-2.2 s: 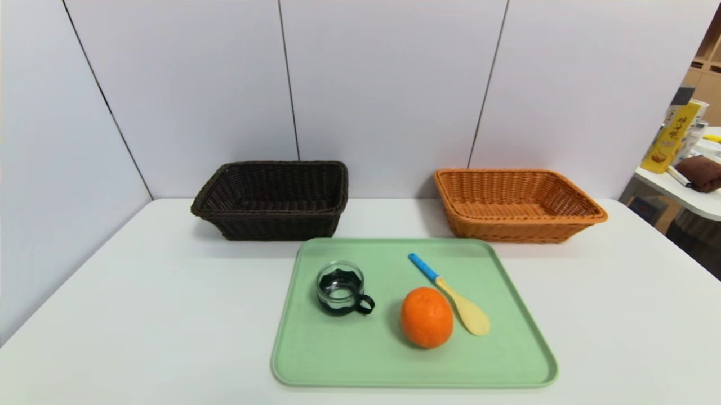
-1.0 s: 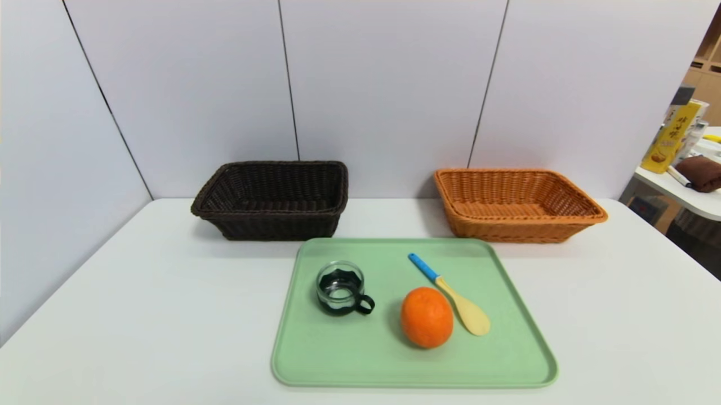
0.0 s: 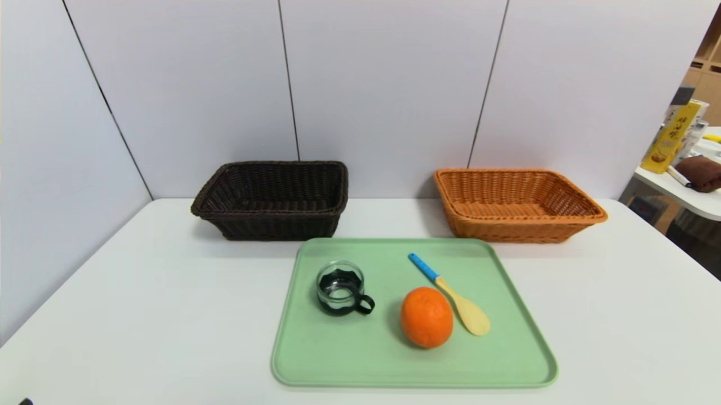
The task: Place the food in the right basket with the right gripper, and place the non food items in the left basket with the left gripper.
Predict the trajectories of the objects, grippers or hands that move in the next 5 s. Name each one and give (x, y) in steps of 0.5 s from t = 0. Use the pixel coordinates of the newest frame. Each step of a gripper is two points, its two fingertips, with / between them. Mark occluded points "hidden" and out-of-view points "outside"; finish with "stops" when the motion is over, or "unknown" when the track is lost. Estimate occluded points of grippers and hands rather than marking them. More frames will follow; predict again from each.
robot's left gripper: outside outside/(66, 284) (72, 253)/(142, 273) (113, 261)/(176, 284) (120, 270)/(181, 294) (121, 273)/(182, 298) (126, 277)/(186, 302) (127, 281)/(187, 307) stops
robot's right gripper: outside outside (684, 276)/outside (632, 289)/(687, 257) (589, 297)/(634, 258) (554, 320)/(594, 273) (506, 323)/(545, 274) (454, 332)/(492, 280) (426, 323)/(464, 277) (415, 327)/(451, 282) (409, 323)/(445, 281)

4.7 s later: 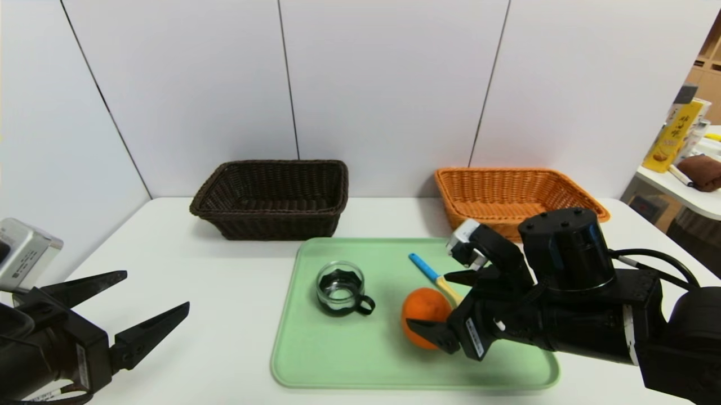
orange fruit: (427, 317) (428, 317) (431, 319) (435, 322) (442, 331) (452, 344) (456, 353) stops
robot's left gripper: (127, 283)/(186, 311) (126, 284)/(185, 312) (124, 286)/(184, 314) (125, 288)/(184, 316) (125, 288)/(185, 317) (126, 290)/(185, 319) (125, 296)/(184, 325) stops
robot's right gripper: (412, 323)/(448, 280) (403, 325)/(440, 283) (407, 315)/(430, 289) (410, 316)/(430, 292) (419, 299)/(421, 297) (419, 296)/(420, 295) (414, 294)/(425, 282) (403, 301)/(433, 268) (416, 304)/(452, 259) (446, 310)/(485, 255) (465, 331)/(508, 272)

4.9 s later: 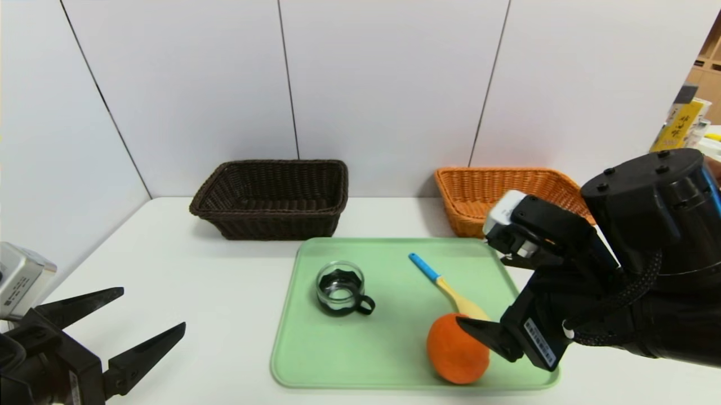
robot's right gripper: (463, 325)/(506, 267) (466, 349)/(512, 286) (450, 352)/(499, 293) (439, 356)/(489, 300) (446, 368)/(494, 310) (446, 376)/(493, 319) (442, 384)/(489, 326) (438, 390)/(485, 331) (429, 383)/(475, 326) (431, 386)/(477, 329) (434, 368)/(465, 331)

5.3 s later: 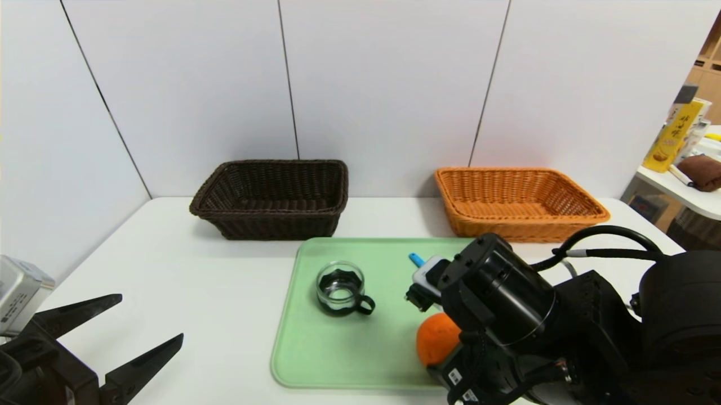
orange fruit: (446, 344) (448, 334) (455, 294) (465, 242) (487, 184) (513, 140) (528, 123) (535, 120) (531, 137) (525, 155) (517, 173)
robot's left gripper: (122, 306)/(181, 341) (121, 305)/(180, 340) (118, 305)/(178, 340) (115, 303)/(175, 339) (112, 303)/(173, 338) (111, 306)/(172, 340) (111, 312)/(172, 347) (112, 317)/(173, 352) (113, 322)/(173, 357) stops
robot's right gripper: (436, 367)/(465, 332) (435, 358)/(464, 324) (438, 328)/(470, 294) (450, 262)/(486, 233) (478, 189)/(516, 166) (502, 149)/(541, 131) (514, 133)/(550, 118) (523, 125)/(555, 114) (517, 149)/(548, 139) (511, 161)/(541, 152) (503, 179)/(531, 171)

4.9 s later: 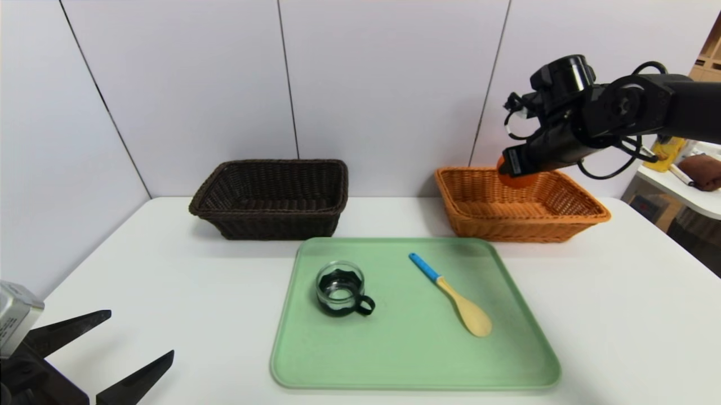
orange fruit: (518, 169) (515, 185) (512, 203) (505, 204) (510, 205) stops
robot's right gripper: (505, 174)/(534, 167) (501, 187)/(528, 180) (496, 196)/(532, 187) (496, 191)/(539, 180) (502, 170)/(553, 155) (504, 176)/(565, 156) (492, 213)/(559, 186) (469, 257)/(532, 224) (444, 282)/(503, 248) (439, 286)/(494, 255) (434, 280)/(487, 254)

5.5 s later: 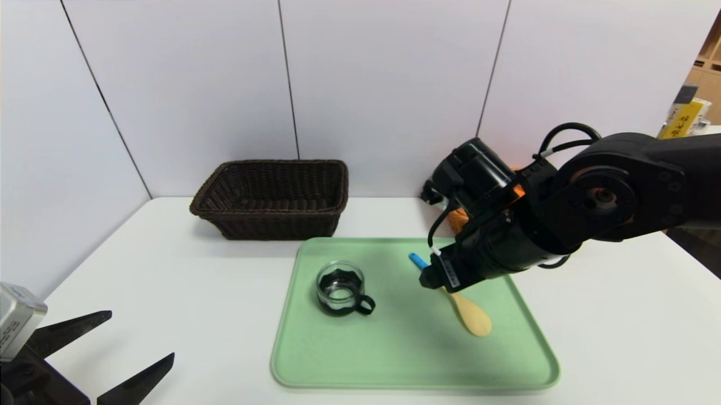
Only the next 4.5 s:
wooden spoon with blue handle: (454, 298) (454, 298) (454, 298) (454, 298) (454, 298) (455, 298) (455, 297) (458, 300) (461, 277) (458, 237)
robot's right gripper: (426, 284)/(477, 259) (423, 288)/(471, 267) (424, 293)/(470, 272) (422, 293)/(468, 273) (419, 294)/(465, 274) (430, 292)/(456, 280) (442, 287)/(445, 285) (442, 282)/(446, 281) (443, 255)/(447, 253) (445, 220)/(450, 218)

